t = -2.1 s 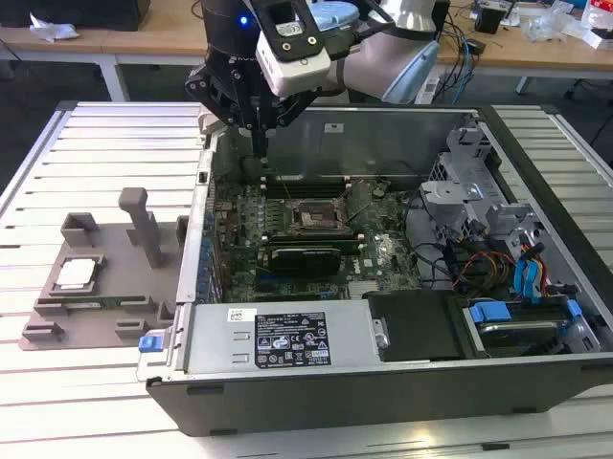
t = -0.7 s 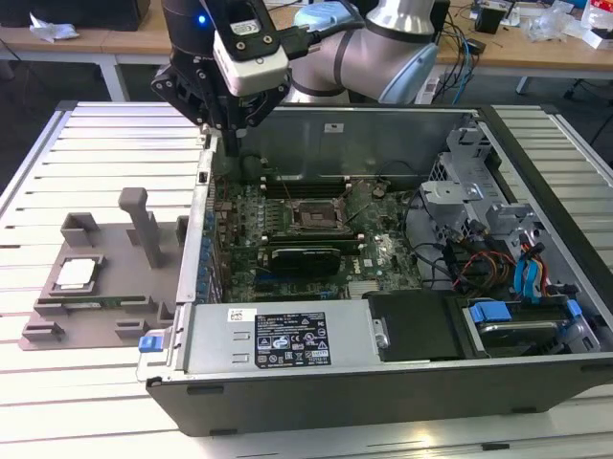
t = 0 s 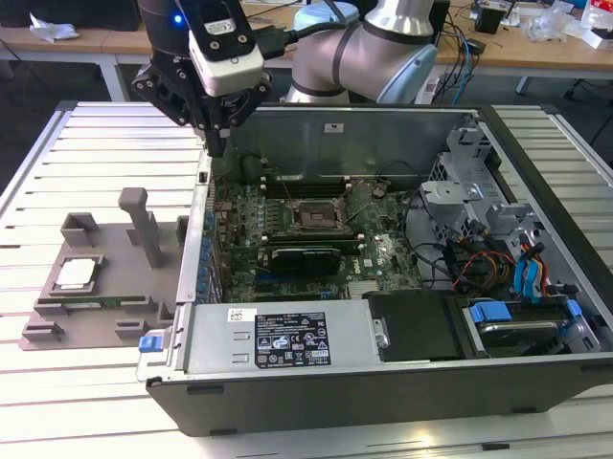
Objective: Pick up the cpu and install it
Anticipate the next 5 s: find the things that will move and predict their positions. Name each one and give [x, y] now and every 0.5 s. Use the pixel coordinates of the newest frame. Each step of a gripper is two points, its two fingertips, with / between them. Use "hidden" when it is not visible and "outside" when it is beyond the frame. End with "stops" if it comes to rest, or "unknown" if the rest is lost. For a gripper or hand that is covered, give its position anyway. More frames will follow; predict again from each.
gripper: [222, 155]/[222, 155] [210, 155]/[209, 155] [202, 155]/[202, 155] [191, 155]/[191, 155] [184, 155]/[183, 155] [171, 155]/[170, 155] [161, 155]/[160, 155] [151, 156]/[150, 156] [143, 156]/[143, 156] stops

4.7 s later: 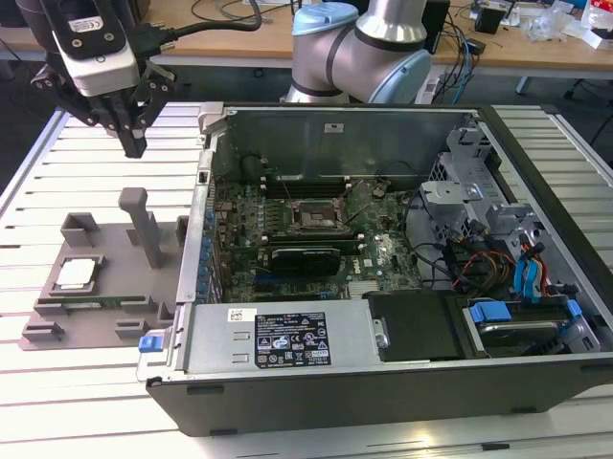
gripper: [141, 156]/[141, 156] [140, 156]/[140, 156] [135, 156]/[134, 156] [124, 156]/[124, 156] [113, 157]/[112, 157] [104, 157]/[103, 157] [98, 157]/[97, 157] [88, 157]/[88, 157] [79, 157]/[78, 157] [70, 157]/[69, 157] [63, 158]/[62, 158]

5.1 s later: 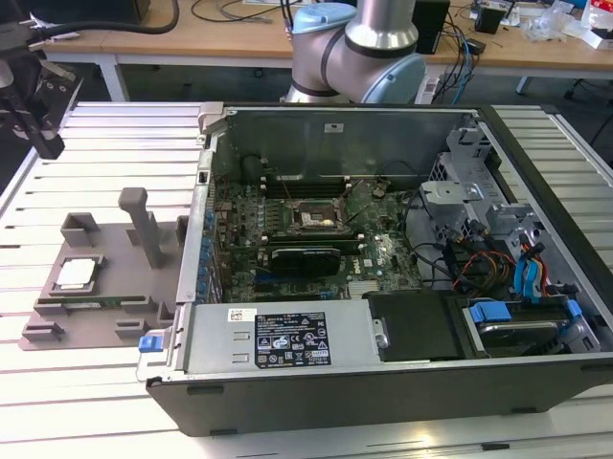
gripper: [61, 158]/[61, 158] [53, 158]/[53, 158] [47, 158]/[47, 158] [39, 158]/[39, 158] [34, 158]/[34, 158] [25, 159]/[25, 159] [19, 159]/[19, 159] [14, 159]/[14, 159] [8, 159]/[8, 159] [3, 159]/[3, 159] [2, 159]/[1, 159]

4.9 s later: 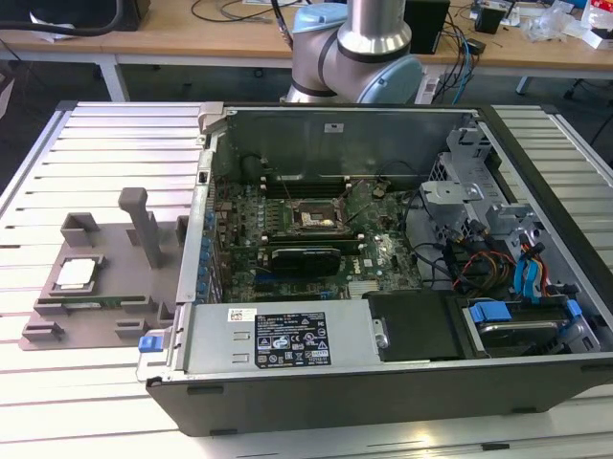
gripper: [2, 159]/[1, 159] [1, 159]/[1, 159] [1, 159]/[1, 159] [4, 159]/outside [20, 158]/outside [21, 159]/outside [23, 163]/outside [25, 165]/outside [26, 167]/outside [28, 170]/outside [30, 174]/outside

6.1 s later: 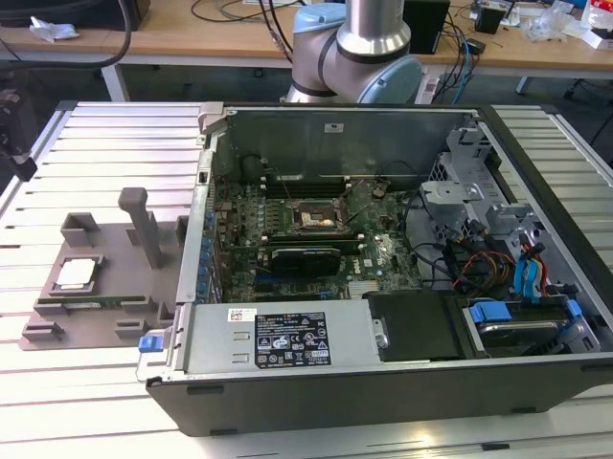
gripper: [34, 179]/outside [35, 182]/outside [37, 184]/outside [39, 187]/outside [40, 188]/[1, 188] [41, 191]/[2, 190] [42, 193]/[4, 192] [47, 199]/[9, 198] [51, 206]/[14, 205] [53, 208]/[16, 208] [54, 210]/[17, 210]

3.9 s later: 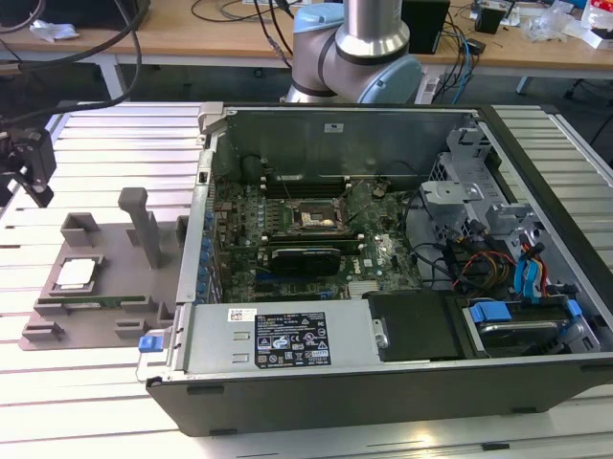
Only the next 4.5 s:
gripper: [51, 205]/[14, 205] [53, 208]/[16, 207] [54, 210]/[17, 209] [55, 212]/[19, 211] [57, 215]/[21, 214] [58, 217]/[23, 216] [60, 219]/[24, 219] [61, 221]/[26, 220] [63, 224]/[28, 224] [64, 226]/[29, 225]

